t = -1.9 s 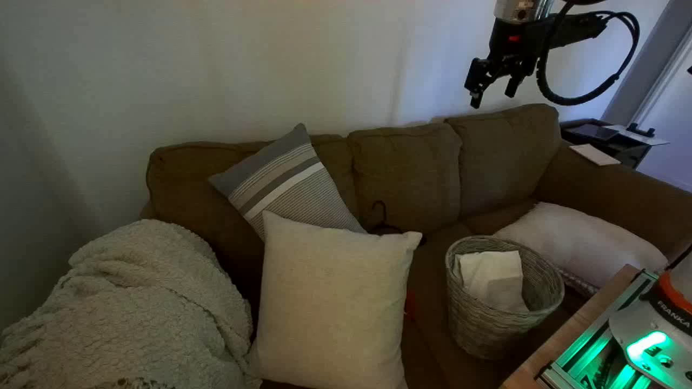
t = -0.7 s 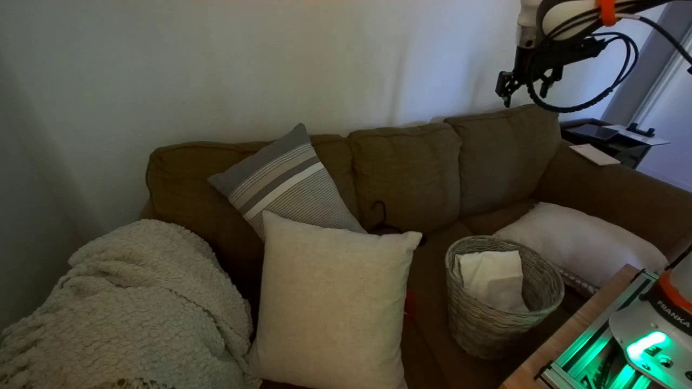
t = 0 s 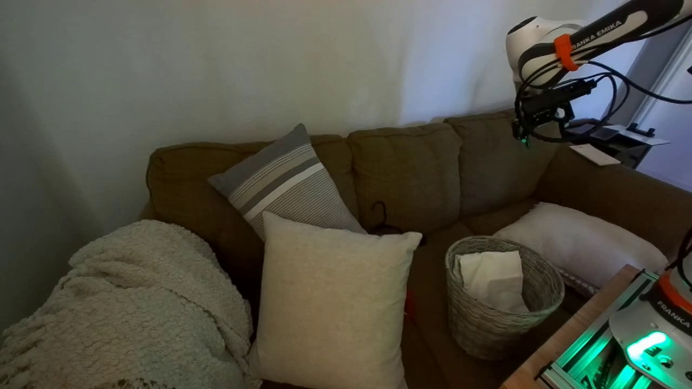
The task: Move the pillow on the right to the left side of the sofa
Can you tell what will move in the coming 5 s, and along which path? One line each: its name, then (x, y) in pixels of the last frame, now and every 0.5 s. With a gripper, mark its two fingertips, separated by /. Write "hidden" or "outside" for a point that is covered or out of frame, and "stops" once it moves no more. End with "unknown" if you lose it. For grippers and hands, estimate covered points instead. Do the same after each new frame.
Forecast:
gripper: (562, 134)/(530, 146) (554, 154)/(525, 166) (543, 187)/(518, 198) (537, 195)/(515, 207) (526, 202)/(506, 214) (528, 216)/(514, 231) (524, 212)/(514, 231) (522, 211)/(513, 230) (521, 215)/(510, 234) (509, 240)/(493, 254) (514, 233)/(498, 247)

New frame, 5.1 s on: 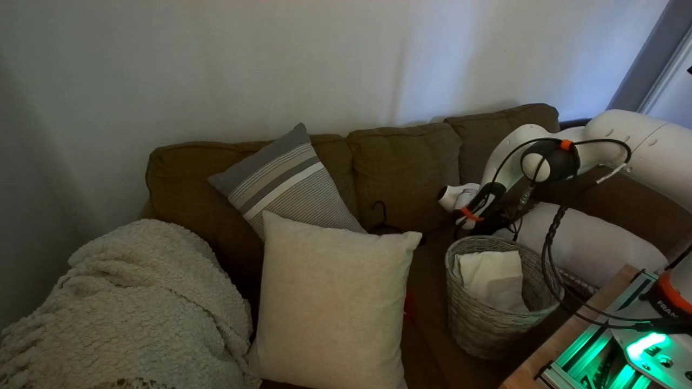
gripper: (513, 231)/(497, 245) (506, 223)/(491, 237) (504, 224)/(490, 238) (517, 229)/(503, 242) (514, 233)/(499, 245) (509, 232)/(493, 244) (503, 230)/(487, 242) (511, 227)/(496, 238) (525, 230)/(511, 241) (528, 232)/(522, 237) (524, 234)/(521, 235)

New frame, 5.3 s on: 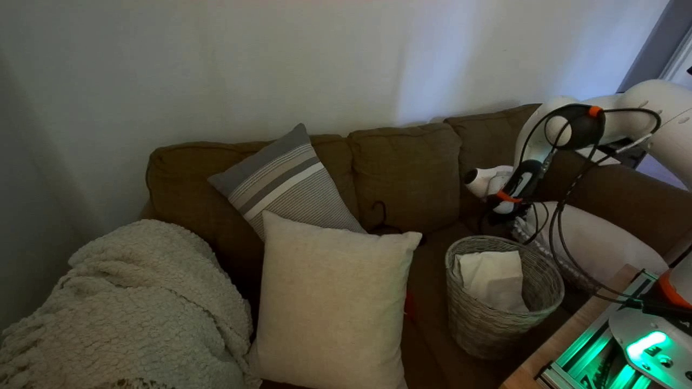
white fringed patterned pillow: (586, 247) (583, 239) (580, 230) (543, 211) (508, 177) (484, 151) (466, 134) (447, 116) (416, 88) (374, 77) (351, 91)
gripper: (525, 219)/(522, 220) (536, 190)/(533, 190) (538, 185)/(535, 186) (511, 163)/(509, 163) (515, 120)/(513, 120) (515, 121)/(513, 120) (485, 97)/(483, 96) (460, 54)/(458, 53) (436, 4)/(433, 2) outside outside

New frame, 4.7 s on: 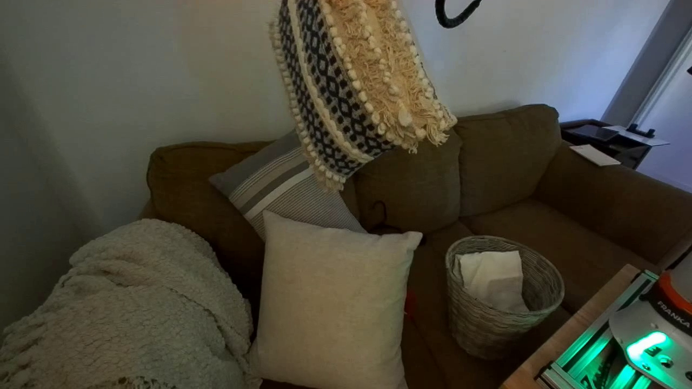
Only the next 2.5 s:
white fringed patterned pillow: (355, 78) (348, 102) (333, 124) (321, 133) (308, 149) (277, 200)
gripper: outside outside (305, 53)/(301, 51) (300, 52)/(284, 45) (308, 52)/(272, 35) (268, 45)/(229, 16)

